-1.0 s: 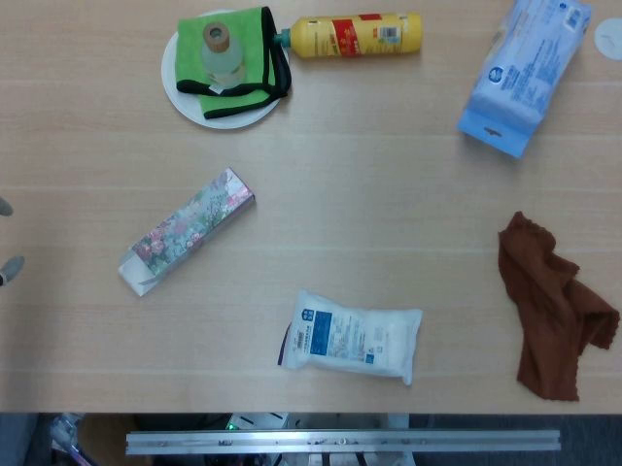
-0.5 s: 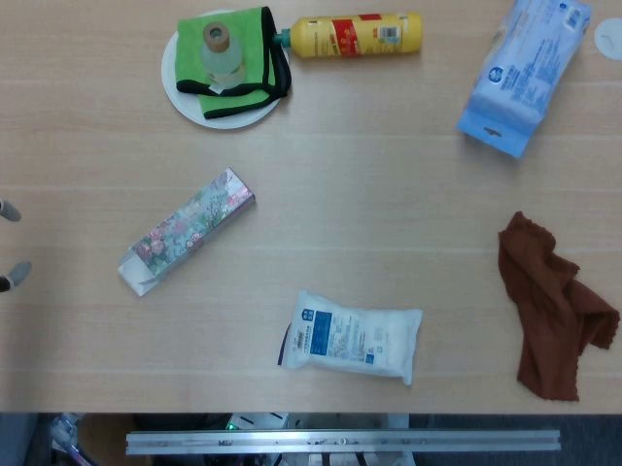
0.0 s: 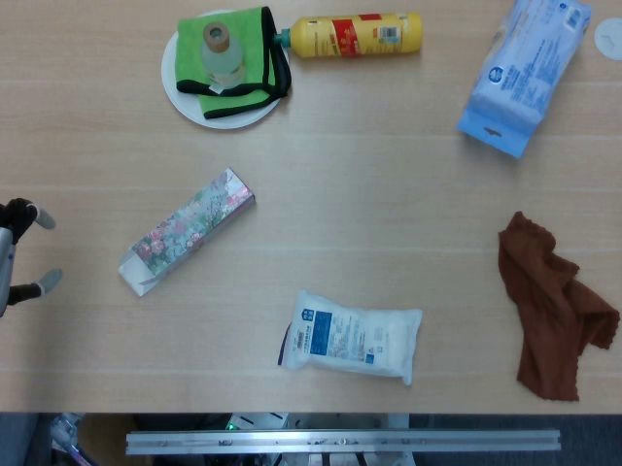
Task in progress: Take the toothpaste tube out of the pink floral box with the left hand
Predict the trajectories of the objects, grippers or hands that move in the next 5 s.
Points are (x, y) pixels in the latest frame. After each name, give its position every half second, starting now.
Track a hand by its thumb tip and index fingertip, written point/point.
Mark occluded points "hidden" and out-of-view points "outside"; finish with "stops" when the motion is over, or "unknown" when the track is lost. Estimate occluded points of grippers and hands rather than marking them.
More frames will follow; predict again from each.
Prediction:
pink floral box: (188, 231) (188, 231) (188, 231) (188, 231) (188, 231) (188, 231) (188, 231) (188, 231) (188, 231) (190, 228) (193, 210)
left robot hand: (59, 272)/(52, 226) (121, 278)/(120, 226) (175, 289)/(179, 231) (190, 265)/(189, 205) (195, 248)/(173, 188) (210, 245)/(177, 182) (211, 243)/(179, 181) (212, 250)/(185, 183) (197, 252)/(186, 192) (195, 250)/(189, 195) (202, 235)/(191, 180)

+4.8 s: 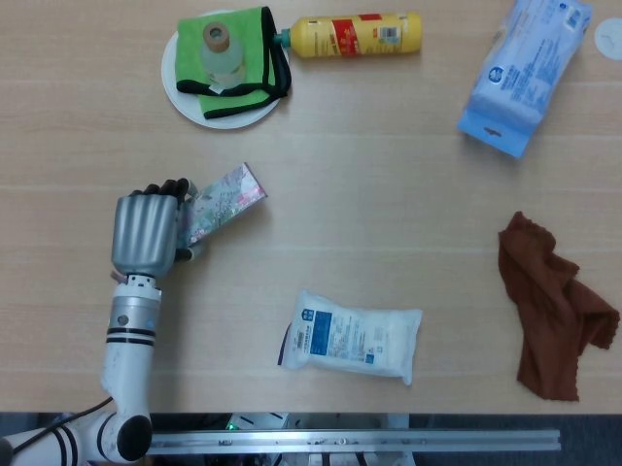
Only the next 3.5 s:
pink floral box: (192, 222) (193, 192) (183, 171) (180, 183) (180, 191) stops
left robot hand: (201, 246)/(193, 190) (203, 218)/(189, 164) (194, 203)/(174, 148) (185, 212)/(175, 159) (170, 223)/(168, 159) (162, 223)/(157, 163) (116, 243)/(111, 189) (57, 264)/(49, 211)

